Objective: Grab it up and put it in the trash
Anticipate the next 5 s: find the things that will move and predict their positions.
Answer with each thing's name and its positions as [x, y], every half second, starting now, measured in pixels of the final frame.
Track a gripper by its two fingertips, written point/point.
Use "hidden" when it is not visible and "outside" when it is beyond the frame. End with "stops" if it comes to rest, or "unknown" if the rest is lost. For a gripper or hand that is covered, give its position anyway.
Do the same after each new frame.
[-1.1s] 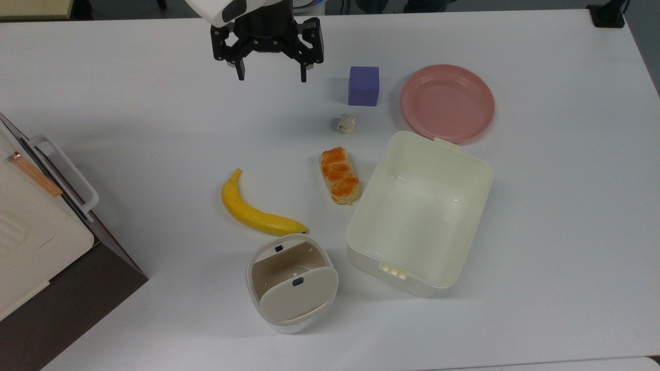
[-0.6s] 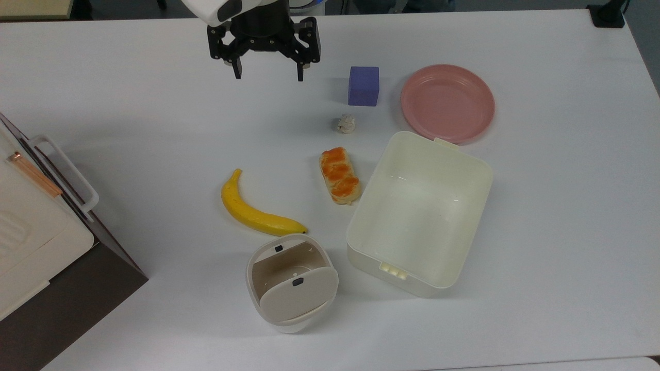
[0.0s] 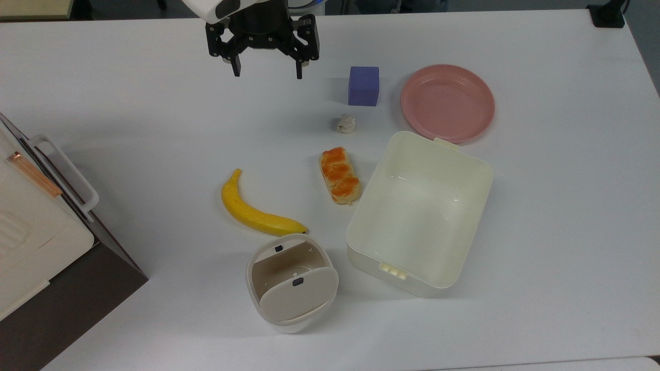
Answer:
crumpled white paper ball: [345, 125] [345, 125] [345, 125] [345, 125] [345, 125] [345, 125] [349, 127] [348, 137] [325, 166] [306, 216] [297, 262]
gripper: [240, 72]/[297, 75] [256, 76]/[310, 77] [275, 81]/[325, 80] [303, 102]/[347, 97] [318, 109]/[355, 105] [332, 122]/[364, 120] [341, 128]/[352, 127] [349, 132]/[362, 132] [317, 165]/[333, 165] [291, 219]/[310, 221] [276, 238]/[305, 244]

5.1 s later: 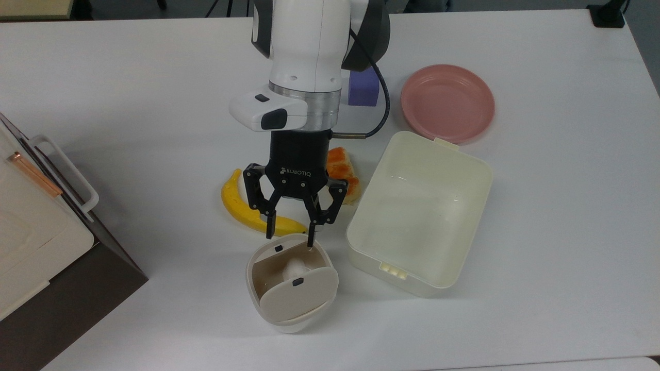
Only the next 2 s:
gripper: [272, 236]/[309, 244] [258, 219]/[319, 231] [264, 134]/[320, 146] [273, 68]/[329, 72] [268, 69]/[325, 72]

